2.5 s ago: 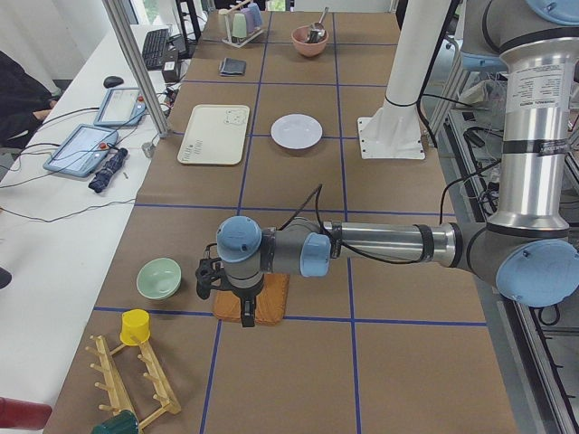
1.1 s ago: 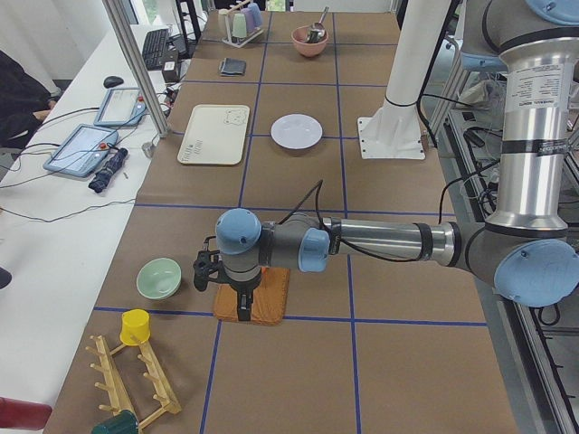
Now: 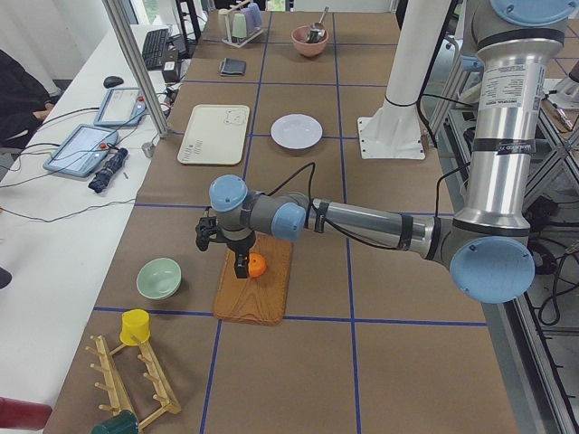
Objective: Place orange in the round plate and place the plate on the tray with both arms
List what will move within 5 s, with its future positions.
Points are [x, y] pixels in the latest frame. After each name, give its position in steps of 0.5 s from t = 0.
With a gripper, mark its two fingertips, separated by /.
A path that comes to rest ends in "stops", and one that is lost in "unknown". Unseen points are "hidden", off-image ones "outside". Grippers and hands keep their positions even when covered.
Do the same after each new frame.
orange: [256, 265] [256, 265] [256, 265] [256, 265] [256, 265] [256, 265] [256, 264] [257, 263] [258, 257] [258, 207] [260, 162]
robot's left gripper: [245, 275]/[248, 247] [251, 268]/[253, 242] [251, 277]/[253, 252] [248, 273]/[253, 248] [249, 272]/[254, 248] [250, 276]/[255, 252] [251, 278]/[256, 254] [253, 276]/[258, 253] [255, 270]/[259, 252] [251, 234]/[255, 217] [260, 167]/[259, 153]

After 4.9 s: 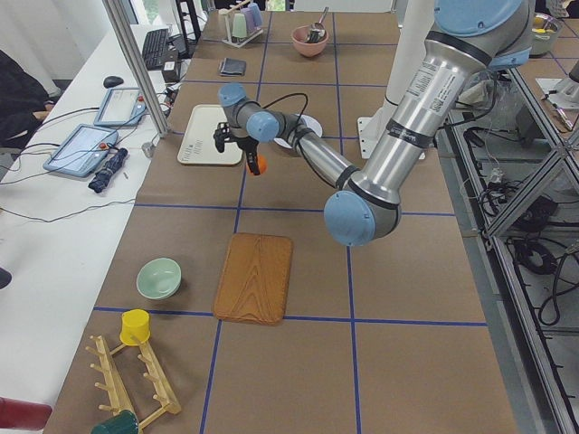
orange: [258, 165] [270, 148] [282, 131] [292, 129] [297, 131] [299, 132] [299, 132] hidden hidden hidden hidden
robot's left gripper: [257, 176]/[256, 161] [274, 137]/[270, 125] [285, 133]/[282, 122] [295, 136]/[291, 126] [301, 137]/[296, 124] [295, 136]/[291, 120] [263, 144]/[260, 127] [237, 165]/[237, 146] [228, 181]/[232, 161] [228, 187]/[231, 167] [229, 189]/[232, 169]
robot's right gripper: [295, 7]/[296, 2] [295, 7]/[296, 1] [295, 7]/[296, 1] [294, 7]/[295, 1] [294, 6]/[295, 0] [288, 8]/[288, 2] [272, 27]/[275, 22] [271, 63]/[277, 62] [282, 89]/[288, 92] [290, 98]/[296, 101] [292, 103]/[297, 107]

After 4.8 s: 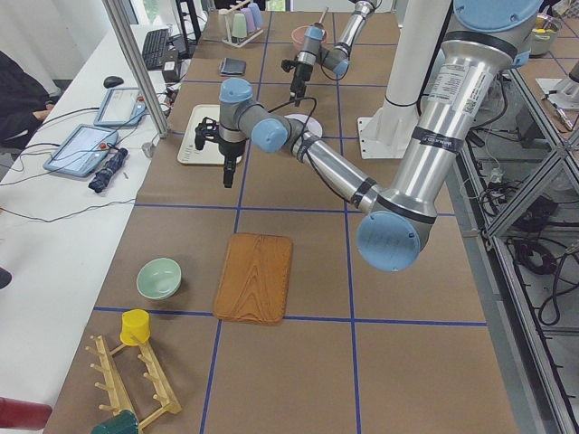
round white plate: [297, 131] [297, 131] [297, 131] [297, 131] [297, 131] [297, 131] [297, 131] [294, 132] [284, 129] [258, 124] [225, 121]
robot's right gripper: [292, 102]/[297, 105] [292, 107]/[297, 111] [293, 112]/[298, 116] [296, 116]/[301, 119] [297, 118]/[301, 121] [296, 119]/[301, 123] [296, 121]/[300, 124] [295, 124]/[297, 126] [289, 123]/[290, 124] [267, 112]/[268, 113] [233, 110]/[234, 111]

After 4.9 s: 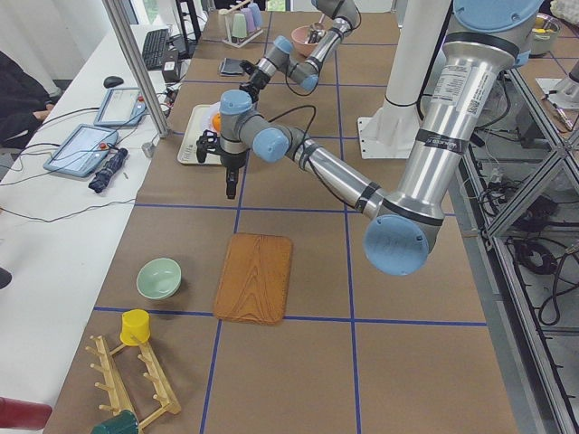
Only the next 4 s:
orange: [220, 122] [216, 125] [211, 128] stops
round white plate: [225, 120] [221, 123] [217, 127] stops
robot's left gripper: [231, 198]/[233, 178] [231, 199]/[233, 179] [231, 199]/[233, 178] [231, 198]/[233, 178] [231, 200]/[233, 179] [233, 225]/[240, 203] [241, 278]/[250, 251] [254, 318]/[259, 286] [261, 323]/[264, 291]
robot's right gripper: [237, 109]/[238, 110] [223, 113]/[224, 114] [224, 116]/[226, 116] [230, 107]/[237, 104] [250, 74]/[257, 65] [270, 29]/[272, 19] [288, 8]/outside [295, 2]/outside [295, 2]/outside

